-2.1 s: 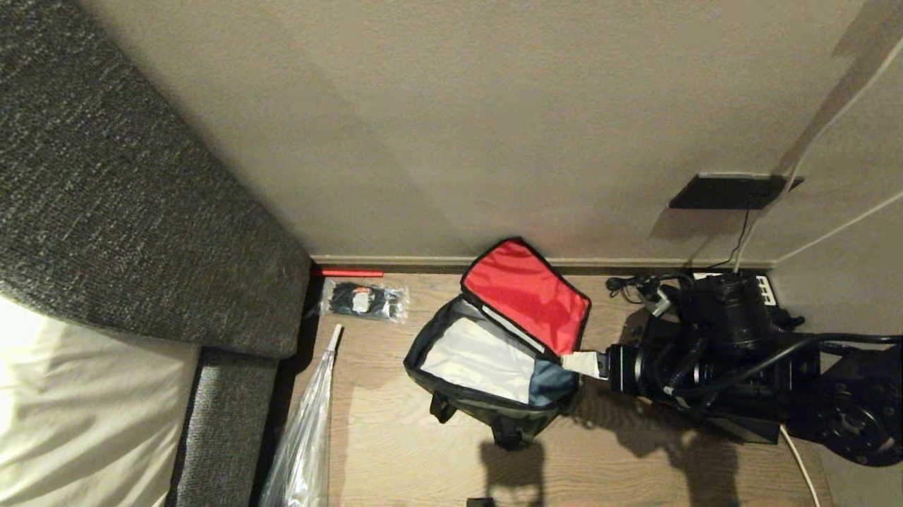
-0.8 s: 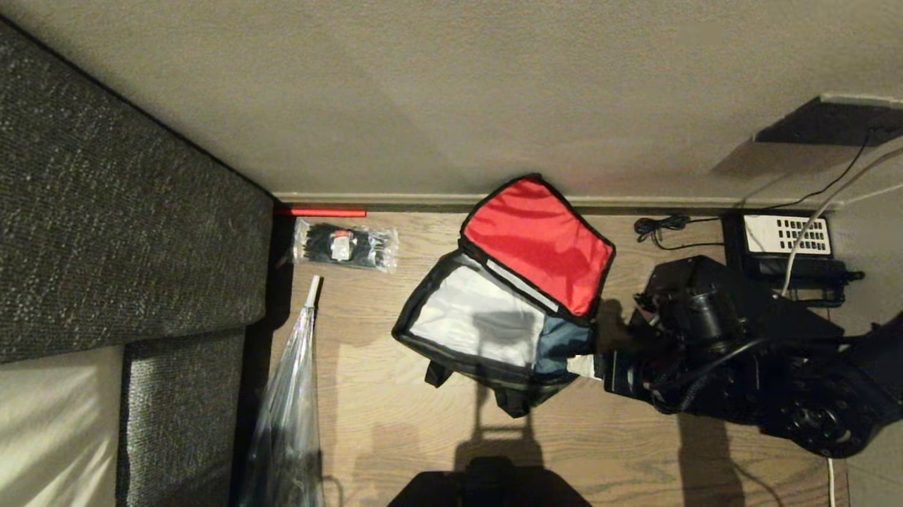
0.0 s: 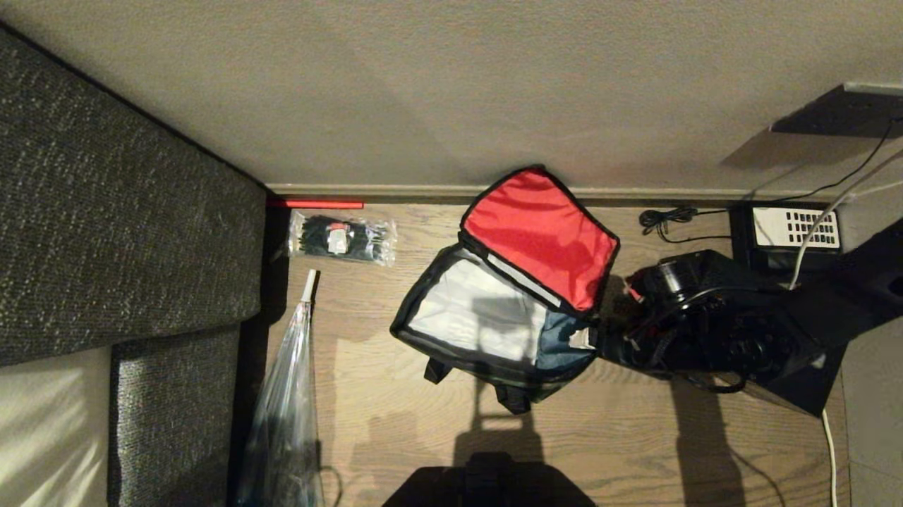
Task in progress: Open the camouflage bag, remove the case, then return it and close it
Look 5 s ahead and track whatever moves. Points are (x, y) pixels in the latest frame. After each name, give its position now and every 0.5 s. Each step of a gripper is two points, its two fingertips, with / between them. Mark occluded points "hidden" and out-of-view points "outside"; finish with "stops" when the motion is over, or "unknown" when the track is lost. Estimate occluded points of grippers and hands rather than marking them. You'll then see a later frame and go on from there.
camouflage bag with red-lined lid: (506, 289) (506, 289) (508, 289) (516, 288) (517, 289) (524, 301) (524, 305) stops
robot's right gripper: (571, 352)/(626, 368) (563, 347)/(610, 363) (575, 342)/(582, 344) (605, 331)/(607, 330) (604, 331)/(606, 330) (605, 331)/(606, 330) (596, 331)/(607, 317) (598, 302)/(626, 292) (576, 274)/(609, 283) (563, 264)/(586, 273) (576, 265)/(577, 265)

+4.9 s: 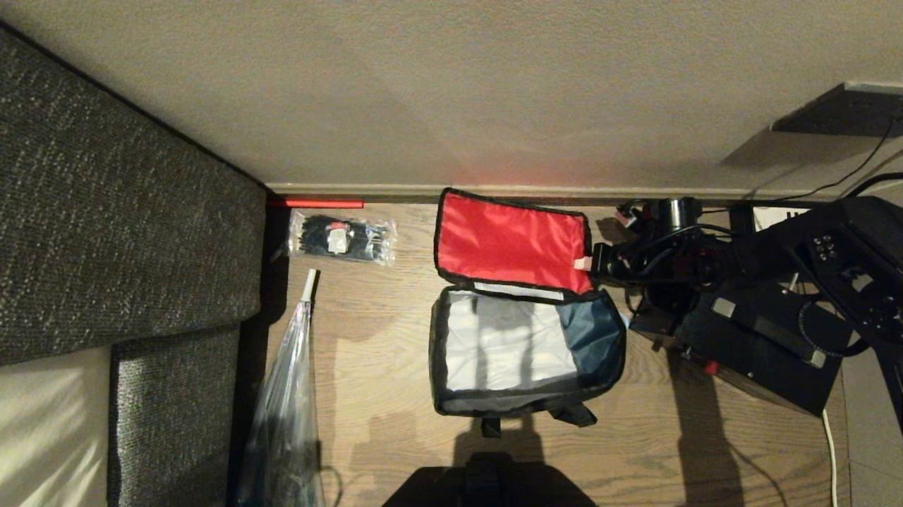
camouflage bag with red-lined lid: (523, 308) (523, 318) (524, 312) (536, 301) (554, 291) (551, 294) stops
robot's right gripper: (573, 266)/(577, 268) (582, 283)/(584, 283) (579, 268)/(581, 267) (587, 244)/(588, 243) (606, 231)/(607, 230) (589, 212)/(591, 211) (582, 232)/(591, 228) (596, 243)/(625, 232) (614, 280)/(652, 263) (614, 297)/(643, 284) (625, 293)/(626, 292)

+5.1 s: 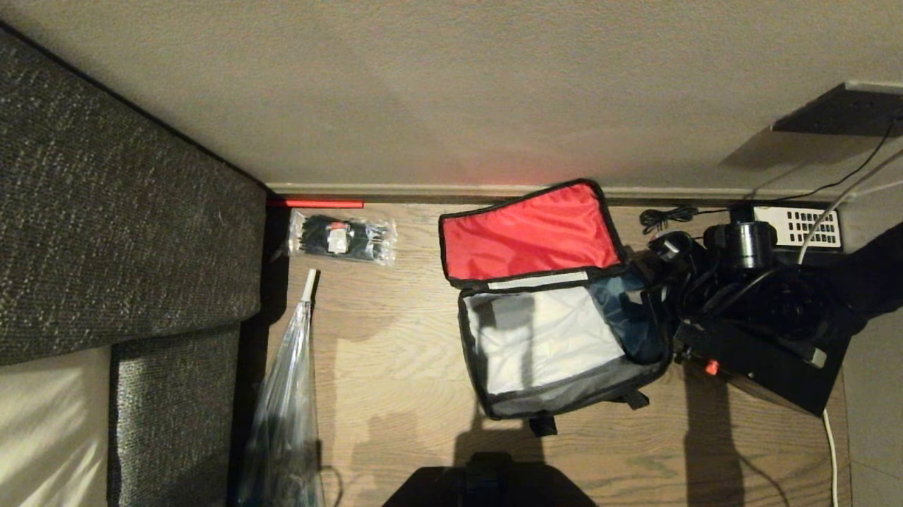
camouflage bag with red-lined lid: (550, 301) (553, 309) (529, 311) (524, 312) stops
robot's right gripper: (627, 297)/(629, 296) (635, 291)/(637, 290) (604, 286)/(606, 285) (591, 299)/(594, 298) (591, 302)/(624, 288) (612, 300)/(661, 279) (607, 342)/(659, 314) (563, 333)/(615, 317) (533, 349)/(585, 336) (510, 341)/(558, 330) (500, 312)/(545, 294)

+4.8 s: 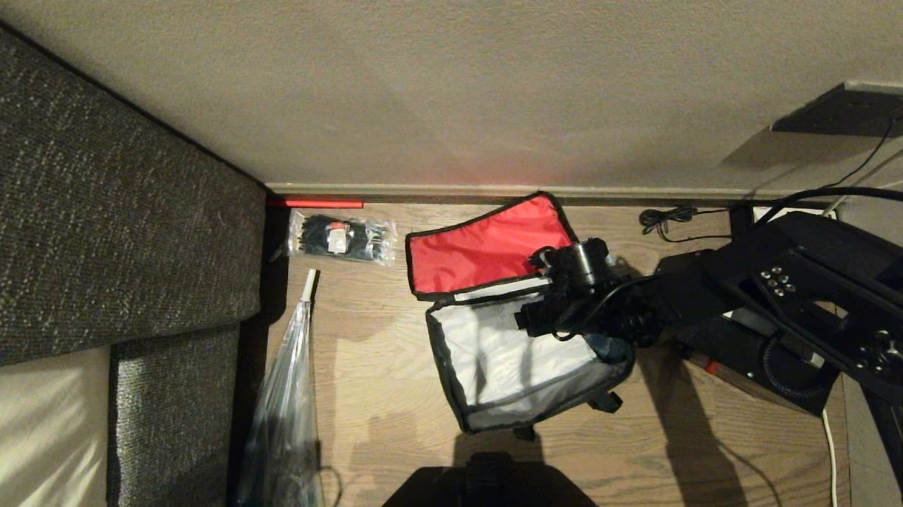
camouflage bag with red-lined lid: (518, 314) (520, 312) (521, 305) (521, 295) (520, 283) (518, 269) (520, 279) (521, 282) (522, 279) (523, 277) (523, 271)
robot's right gripper: (503, 324)/(550, 311) (503, 301)/(548, 279) (507, 287)/(553, 263) (505, 261)/(553, 237) (511, 229)/(561, 206) (515, 205)/(566, 183) (515, 239)/(563, 221) (515, 280)/(561, 270) (511, 250)/(554, 229) (517, 220)/(562, 194) (520, 205)/(566, 180)

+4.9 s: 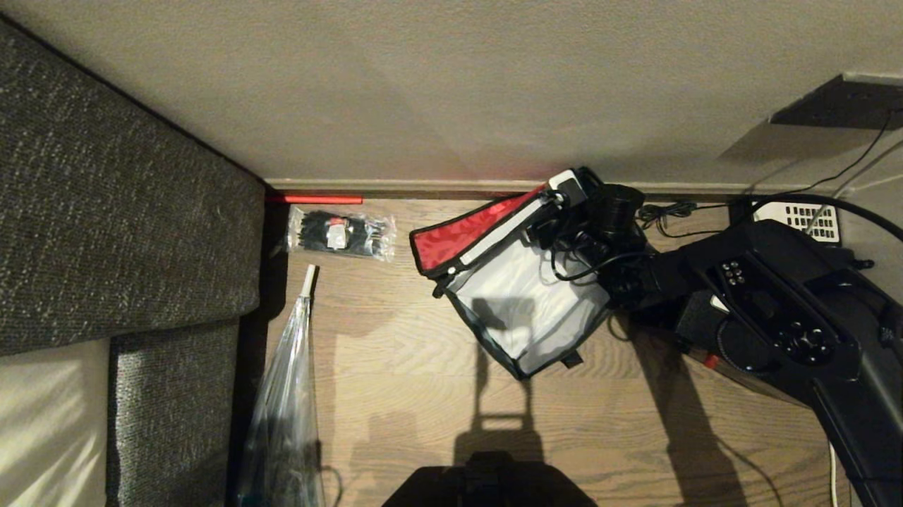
camouflage bag with red-lined lid: (522, 270) (527, 278) (532, 285) (537, 291) (542, 277) (534, 272) (539, 277) (534, 265) (534, 265) (537, 269) (542, 276)
robot's right gripper: (520, 204)/(566, 178) (522, 256)/(565, 239) (524, 284)/(566, 268) (529, 258)/(571, 235) (527, 223)/(571, 199) (525, 214)/(570, 190) (527, 236)/(570, 212) (535, 204)/(582, 176) (532, 188)/(580, 156) (537, 209)/(583, 179) (557, 273)/(600, 246)

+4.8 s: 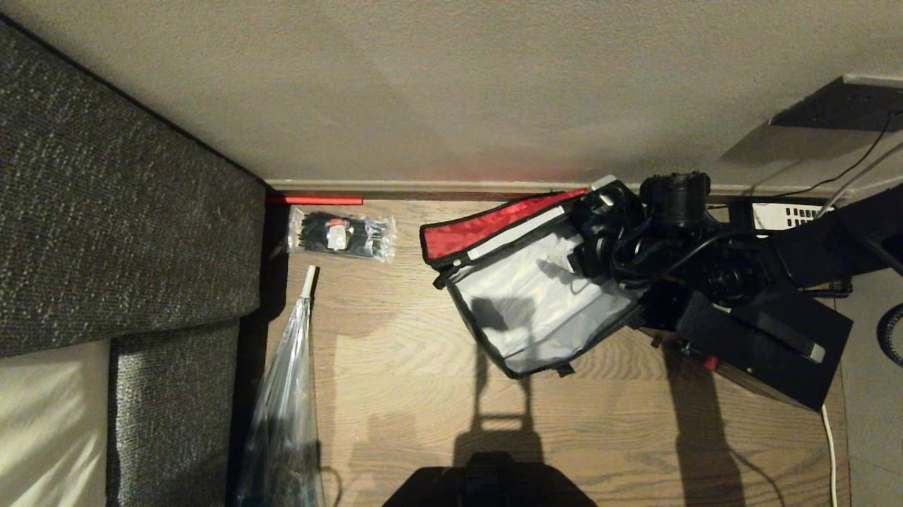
robot's right gripper: (546, 254)/(590, 227) (575, 292)/(618, 265) (574, 292)/(619, 273) (580, 325)/(627, 306) (527, 356)/(573, 332) (471, 372)/(522, 347) (418, 348)/(478, 339) (378, 336)/(440, 334) (409, 307)/(470, 306) (447, 337)/(506, 329) (432, 379)/(490, 365)

